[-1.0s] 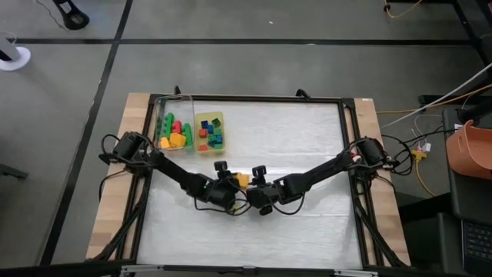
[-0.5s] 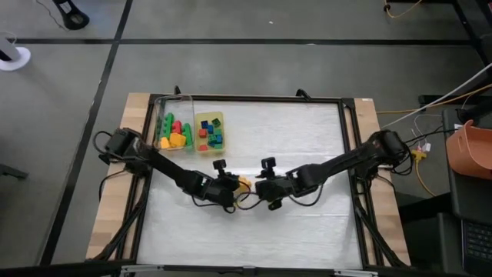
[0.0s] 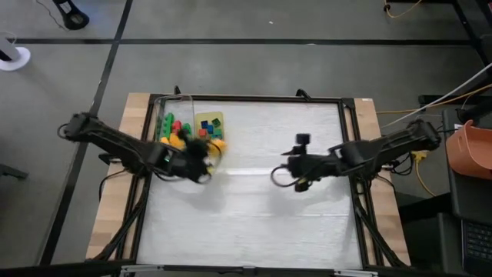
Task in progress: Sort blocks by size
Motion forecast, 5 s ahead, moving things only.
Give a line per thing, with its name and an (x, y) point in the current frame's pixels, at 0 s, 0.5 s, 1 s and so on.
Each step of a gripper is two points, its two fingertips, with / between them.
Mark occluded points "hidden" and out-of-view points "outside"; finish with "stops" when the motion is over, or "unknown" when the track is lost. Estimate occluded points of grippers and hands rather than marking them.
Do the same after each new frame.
large yellow block: (217, 147) (181, 123) (182, 126) (183, 125) (184, 120) (184, 116) stops
robot's left gripper: (214, 142)/(215, 143) (177, 118)/(179, 120) (173, 120)/(179, 124) (177, 136)/(185, 139) (177, 136)/(182, 142) (175, 132)/(180, 139) (194, 151)/(195, 158) (195, 160)/(194, 169) (194, 165)/(191, 174) (194, 165)/(191, 174) (194, 159)/(193, 168)
robot's right gripper: (280, 165)/(280, 156) (298, 154)/(300, 145) (299, 155)/(301, 145) (300, 154)/(301, 145) (313, 147)/(315, 138) (311, 148)/(313, 140) (304, 162)/(304, 154) (300, 171)/(299, 163) (300, 176)/(299, 169) (304, 176)/(303, 168) (309, 175)/(307, 168)

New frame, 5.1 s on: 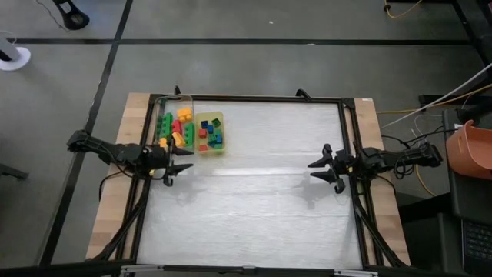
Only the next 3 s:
robot's left gripper: (194, 156)/(193, 165) (193, 140)/(195, 148) stops

